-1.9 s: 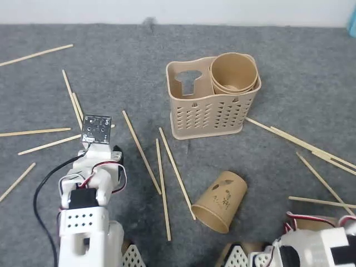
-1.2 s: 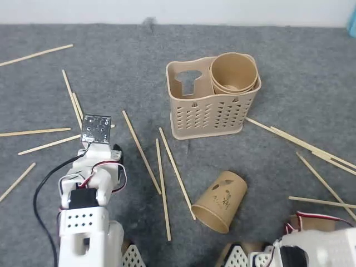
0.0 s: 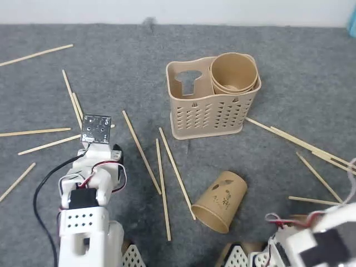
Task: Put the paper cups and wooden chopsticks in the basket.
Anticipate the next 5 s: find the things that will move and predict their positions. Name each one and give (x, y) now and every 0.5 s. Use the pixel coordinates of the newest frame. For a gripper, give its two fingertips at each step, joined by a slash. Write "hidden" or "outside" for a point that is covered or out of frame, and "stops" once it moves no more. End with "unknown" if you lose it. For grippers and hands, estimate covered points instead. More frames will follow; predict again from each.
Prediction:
brown paper cup: (220, 201) (220, 201) (220, 201) (220, 201) (220, 201) (220, 201) (220, 201) (221, 200) (224, 191) (231, 166) (233, 144)
left gripper: (112, 146)/(116, 145) (112, 146)/(116, 145) (112, 146)/(116, 145) (112, 147)/(117, 146) (160, 173)/(164, 179) (202, 206)/(201, 221) (214, 199)/(209, 217) (214, 189)/(211, 206) (218, 176)/(219, 184) (217, 157)/(221, 161) (215, 135)/(220, 139)
right gripper: outside outside (332, 189)/(336, 191) (322, 186)/(326, 189) (313, 183)/(318, 185) (308, 181)/(313, 183) (308, 181)/(313, 183) (310, 180)/(315, 182) (319, 176)/(323, 179) (321, 178)/(325, 181) (320, 179)/(325, 182)

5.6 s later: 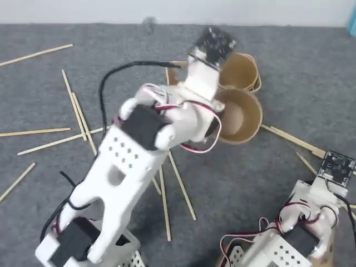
brown paper cup: (235, 116) (236, 63) (247, 52) (245, 61) (244, 65) (243, 66) (243, 71) (242, 71) (239, 72) (237, 72) (235, 72)
brown paper cup: hidden hidden hidden hidden hidden (354, 264) (354, 247) (355, 240) stops
left gripper: (214, 109)/(219, 112) (212, 55)/(218, 57) (225, 49)/(230, 51) (225, 57)/(230, 60) (225, 60)/(230, 62) (225, 61)/(230, 63) (226, 65)/(232, 67) (225, 64)/(233, 67) (223, 57)/(239, 63) (222, 47)/(249, 56) (212, 51)/(244, 62)
right gripper: (319, 180)/(324, 182) (321, 176)/(326, 179) (331, 160)/(335, 163) (331, 164)/(336, 166) (313, 190)/(318, 193) (312, 191)/(317, 194) (312, 191)/(317, 194) (312, 191)/(317, 194) (312, 191)/(317, 194) (312, 191)/(317, 194) (317, 192)/(321, 195)

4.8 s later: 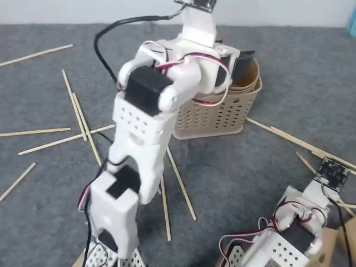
brown paper cup: (354, 240) (355, 244) (355, 249) (355, 256) hidden (355, 240) (355, 236) (355, 234) (355, 234) hidden hidden
left gripper: (222, 41)/(255, 52) (198, 67)/(229, 77) (174, 93)/(203, 103) (164, 115)/(191, 125) (164, 116)/(191, 126) (165, 117)/(192, 127) stops
right gripper: (312, 191)/(317, 194) (323, 194)/(328, 198) (335, 198)/(339, 201) (347, 208)/(350, 212) outside outside outside outside outside outside outside

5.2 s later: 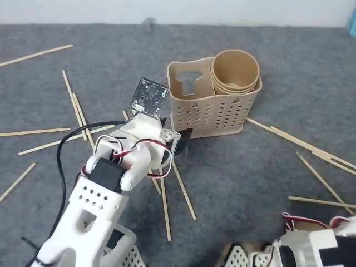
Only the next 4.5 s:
brown paper cup: hidden hidden (344, 194) (341, 175) (349, 149) (316, 98) (271, 42) (251, 27) (246, 40) (242, 53)
wooden chopstick: (330, 203) (333, 191) (335, 180) stops
left gripper: (166, 118)/(192, 129) (166, 118)/(192, 129) (166, 118)/(192, 129) (168, 117)/(194, 128) (168, 116)/(194, 127) (160, 111)/(178, 117) (151, 105)/(159, 106) (147, 102)/(151, 102) stops
right gripper: outside outside outside (339, 164)/(349, 171) outside outside (245, 19)/(251, 17) (241, 28)/(248, 25) (236, 41)/(242, 38) (230, 55)/(236, 51)

